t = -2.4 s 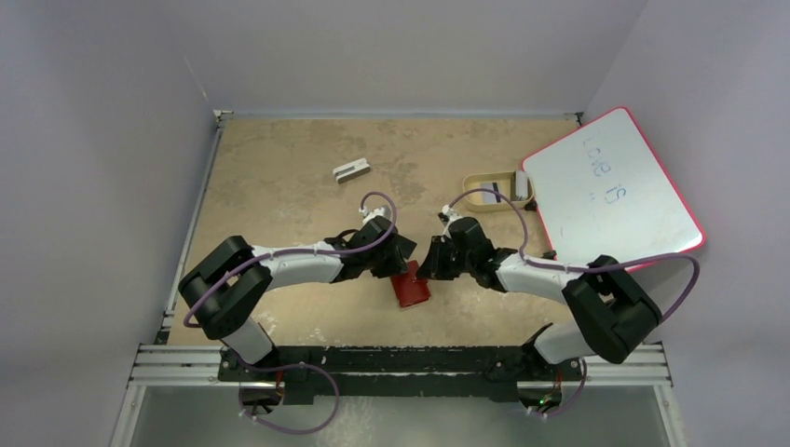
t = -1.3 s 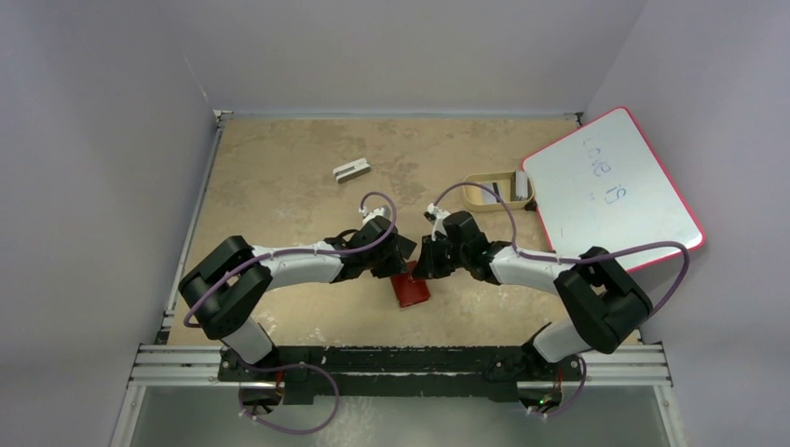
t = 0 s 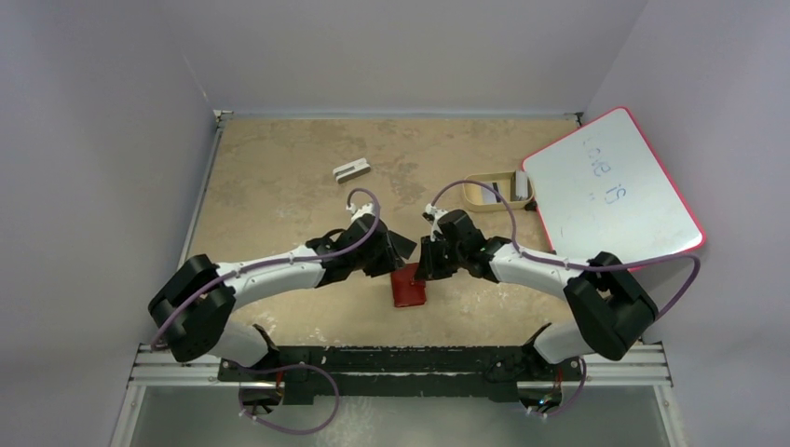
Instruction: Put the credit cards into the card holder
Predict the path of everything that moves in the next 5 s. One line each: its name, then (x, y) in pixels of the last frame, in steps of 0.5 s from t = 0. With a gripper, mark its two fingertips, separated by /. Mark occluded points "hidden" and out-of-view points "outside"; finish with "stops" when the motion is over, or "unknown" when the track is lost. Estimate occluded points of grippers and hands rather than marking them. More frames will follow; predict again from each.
robot's left gripper: (396, 267)/(404, 265) (387, 282)/(394, 280) (387, 282)/(394, 280) (388, 282)/(395, 280) (389, 282)/(395, 280) (389, 282)/(395, 280) (389, 282)/(395, 280) (392, 280)/(398, 278) (382, 277)/(395, 273) (341, 217)/(368, 211) (302, 218)/(328, 210)
robot's right gripper: (416, 276)/(418, 275) (414, 276)/(417, 275) (410, 278)/(412, 277) (411, 278)/(413, 278) (413, 279)/(414, 279) (411, 280)/(412, 280) (412, 283)/(412, 283) (412, 290)/(412, 290) (409, 294)/(411, 293) (405, 229)/(440, 225) (436, 214)/(469, 215)

